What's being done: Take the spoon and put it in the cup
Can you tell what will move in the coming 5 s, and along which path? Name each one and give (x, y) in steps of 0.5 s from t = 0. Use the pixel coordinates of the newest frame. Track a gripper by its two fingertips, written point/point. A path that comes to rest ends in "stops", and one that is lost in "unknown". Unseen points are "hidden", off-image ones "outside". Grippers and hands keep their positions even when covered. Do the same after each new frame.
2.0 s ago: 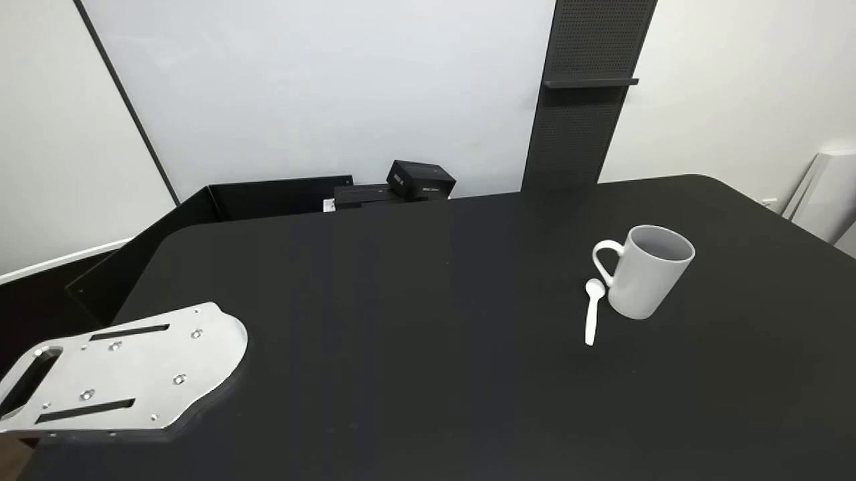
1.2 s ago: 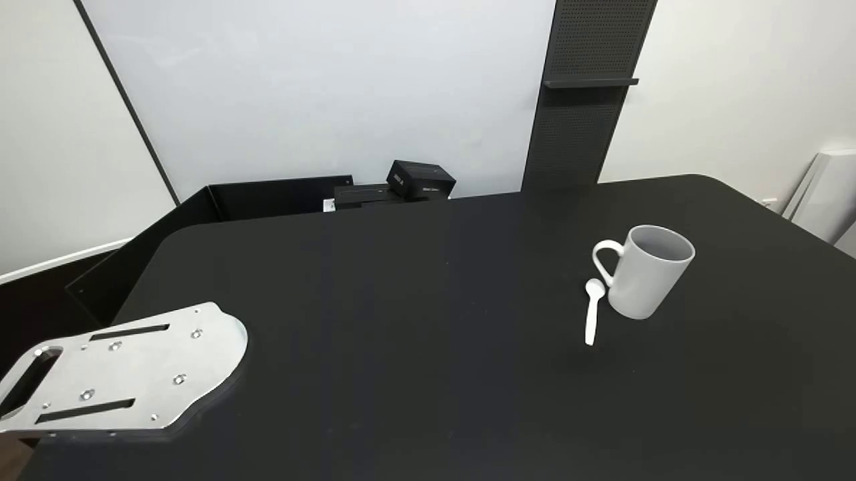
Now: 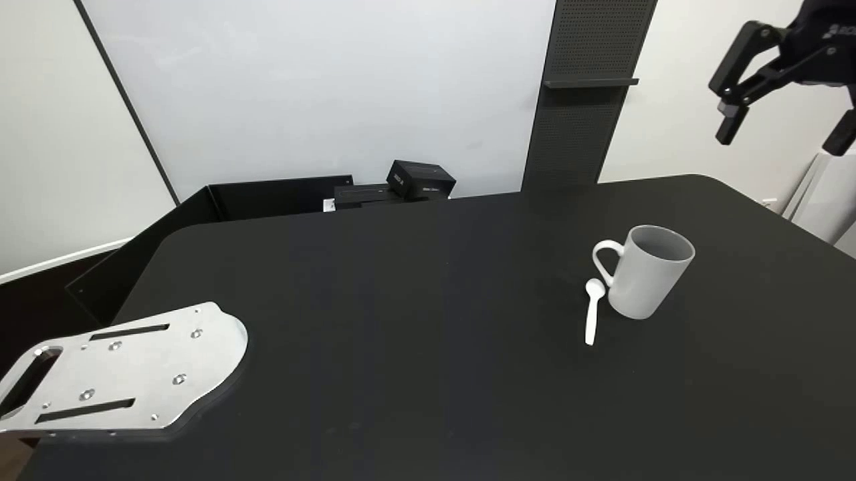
gripper: (826, 149)/(726, 140) (725, 165)/(640, 145) (668, 184)/(596, 161) (638, 206)/(571, 185) (630, 210)/(564, 190) (631, 210)/(564, 191) (628, 230)/(565, 210) (621, 251)/(561, 230) (615, 274)/(556, 255) (627, 272)/(568, 254) (609, 265)/(549, 253)

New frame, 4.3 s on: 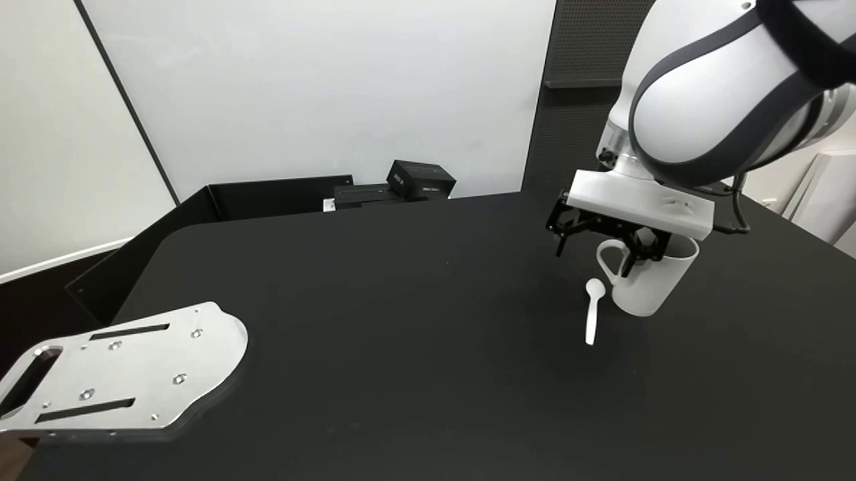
gripper: (621, 272)/(562, 254) (630, 269)/(570, 253) (582, 255)/(523, 243) (599, 261)/(545, 242) (608, 276)/(557, 254) (616, 283)/(565, 261) (616, 289)/(563, 268) stops

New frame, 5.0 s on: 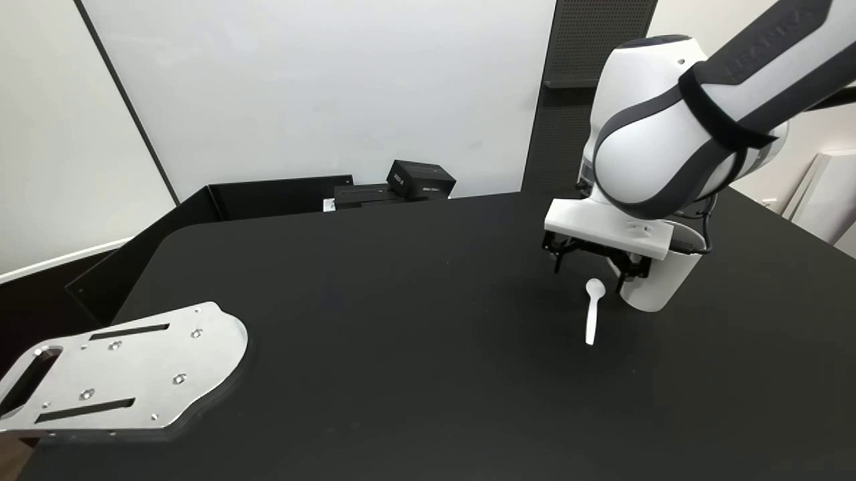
white plastic spoon: (593, 310) (593, 310) (593, 309) (593, 308) (582, 311) (569, 300) (557, 269) (556, 235) (582, 199) (629, 177) (660, 179)
gripper: (615, 288)/(560, 271) (614, 293)/(559, 276) (603, 298)/(552, 278) (592, 300)/(551, 283) (576, 294)/(562, 288) (571, 295)/(564, 292) (545, 262)/(539, 260) (553, 211)/(547, 209) (577, 174)/(570, 172) (624, 144)/(617, 143) (677, 135)/(668, 134)

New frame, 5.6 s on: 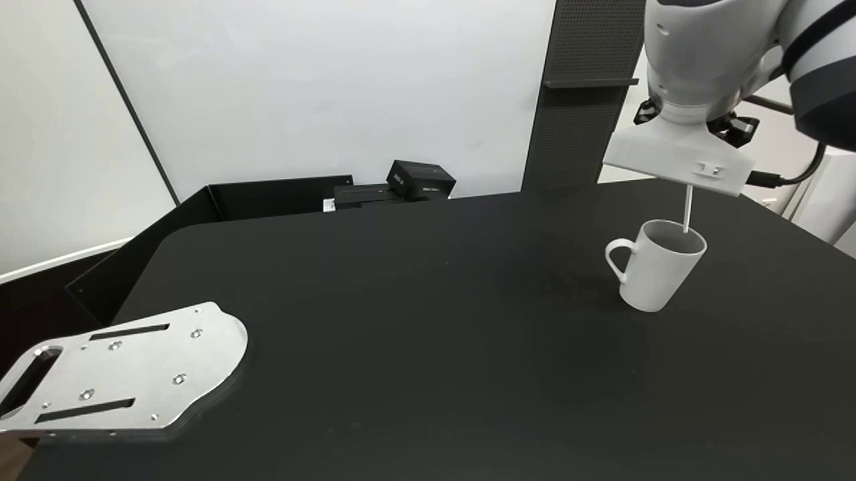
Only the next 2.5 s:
white plastic spoon: (690, 187) (683, 207) (671, 239) (660, 257) (654, 261) (654, 261)
gripper: (688, 147)/(680, 145) (682, 164)/(674, 162) (676, 200)/(668, 198) (693, 221)/(656, 211) (704, 204)/(640, 188) (703, 197)/(632, 200)

